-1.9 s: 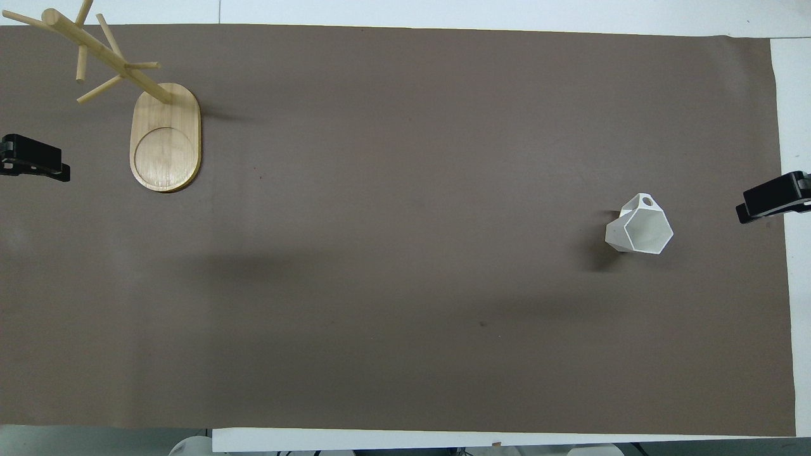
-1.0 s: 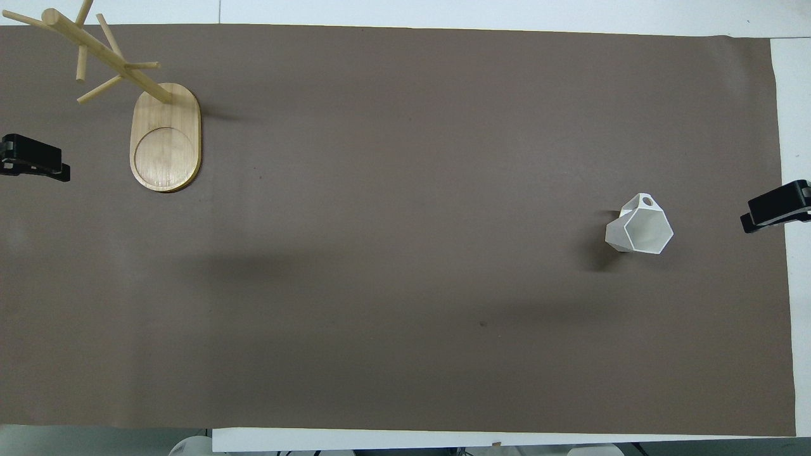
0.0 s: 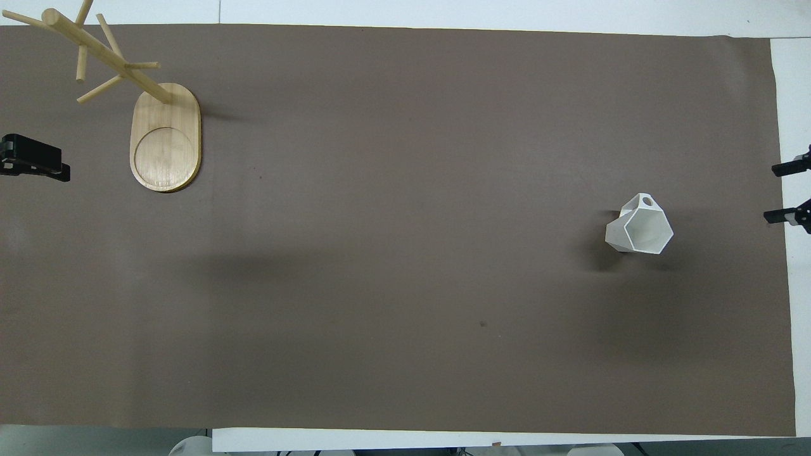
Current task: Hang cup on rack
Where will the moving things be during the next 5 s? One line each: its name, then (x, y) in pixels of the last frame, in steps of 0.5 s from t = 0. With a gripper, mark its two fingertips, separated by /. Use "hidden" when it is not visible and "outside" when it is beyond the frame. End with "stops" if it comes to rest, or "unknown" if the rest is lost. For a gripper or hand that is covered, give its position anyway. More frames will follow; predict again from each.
white hexagonal cup: (640, 225) (640, 225) (640, 225) (640, 225) (640, 225) (639, 225) (631, 223) (578, 195) (483, 167) (418, 160) (405, 161)
robot's left gripper: (60, 173)/outside (60, 173)/outside (60, 173)/outside (60, 173)/outside (60, 173)/outside (60, 173)/outside (63, 174)/outside (70, 175)/(3, 181) (191, 152)/(129, 167) (346, 159)/(291, 178) (374, 163)/(324, 183)
robot's right gripper: (775, 173)/(767, 216) (703, 192)/(706, 238) (659, 207)/(660, 252) (648, 210)/(650, 255) (635, 212)/(639, 257) (625, 212)/(630, 257) (606, 216)/(612, 252) (547, 181)/(555, 219) (454, 155)/(456, 194) (400, 153)/(396, 192) (395, 152)/(392, 191)

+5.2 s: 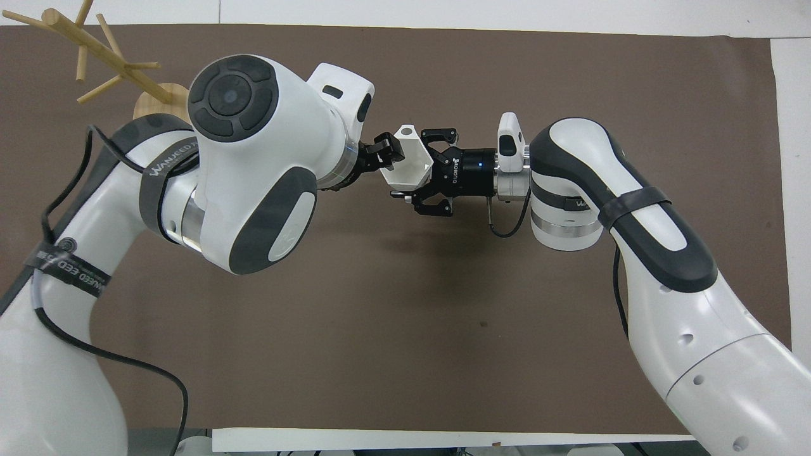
white hexagonal cup: (405, 161) (407, 159) (407, 156) (404, 150) (352, 116) (243, 96) (206, 111) (187, 101) (173, 98) (167, 87) (162, 83)
robot's left gripper: (385, 164)/(336, 183) (390, 169)/(366, 181) (382, 168)/(379, 169) (381, 165)/(379, 166) (324, 128)/(321, 130) (206, 109)/(204, 111) (174, 129)/(173, 131) (158, 120)/(156, 121) (145, 113)/(144, 115) (137, 102)/(135, 104) (126, 80)/(109, 101)
robot's right gripper: (396, 152)/(392, 191) (396, 152)/(392, 191) (398, 150)/(393, 188) (416, 139)/(410, 188) (503, 145)/(506, 193) (650, 159)/(651, 213) (766, 176)/(734, 222) outside/(771, 222) outside/(770, 228) outside/(764, 230) outside/(763, 230)

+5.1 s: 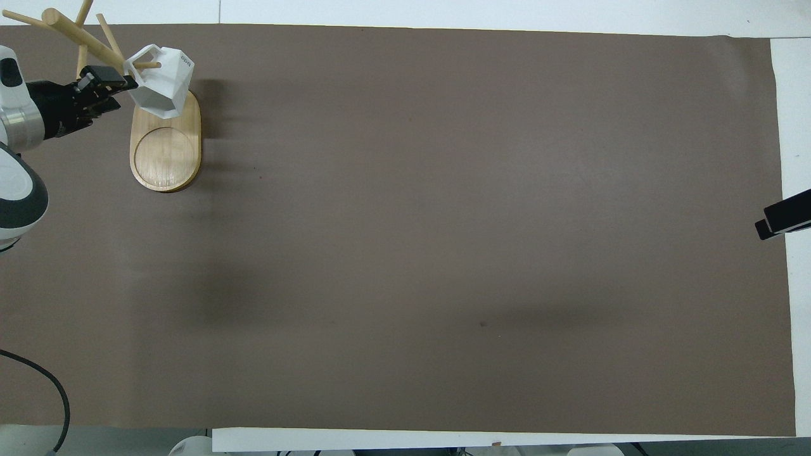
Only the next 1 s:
robot's left gripper: (124, 77)/(104, 102) (98, 121)/(56, 144) (31, 177)/outside

